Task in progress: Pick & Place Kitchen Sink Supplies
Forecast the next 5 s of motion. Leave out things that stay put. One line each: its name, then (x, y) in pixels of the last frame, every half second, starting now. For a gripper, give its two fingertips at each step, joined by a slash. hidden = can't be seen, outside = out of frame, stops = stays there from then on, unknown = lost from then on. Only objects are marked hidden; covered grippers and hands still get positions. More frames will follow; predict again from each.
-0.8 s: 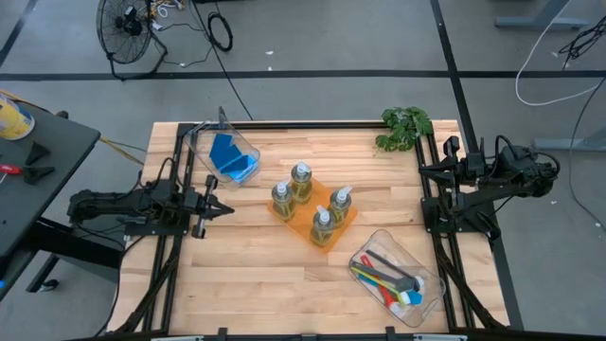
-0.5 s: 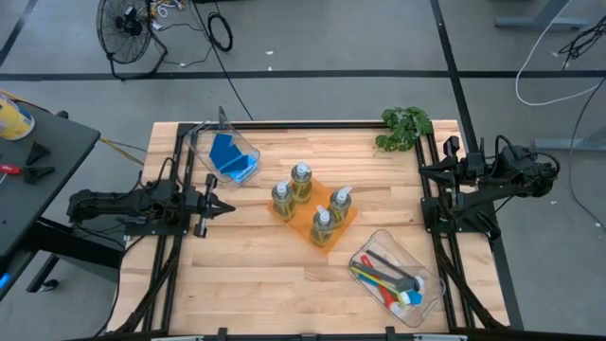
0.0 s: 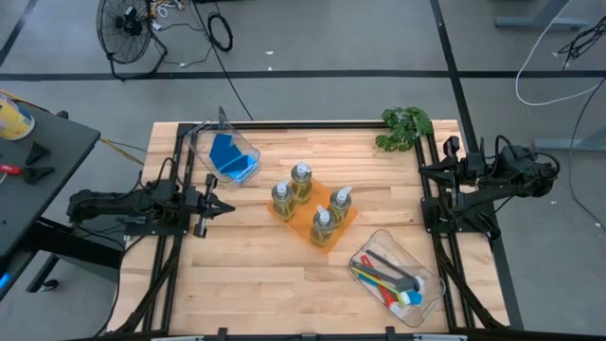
robot's right gripper: (418, 172)/(417, 171) (418, 172)/(417, 171) (414, 174)/(414, 172) (389, 199)/(388, 197) (380, 210)/(379, 208) (377, 212)/(377, 211) (377, 215)/(377, 214) (376, 199)/(376, 198) (378, 194)/(378, 192) stops

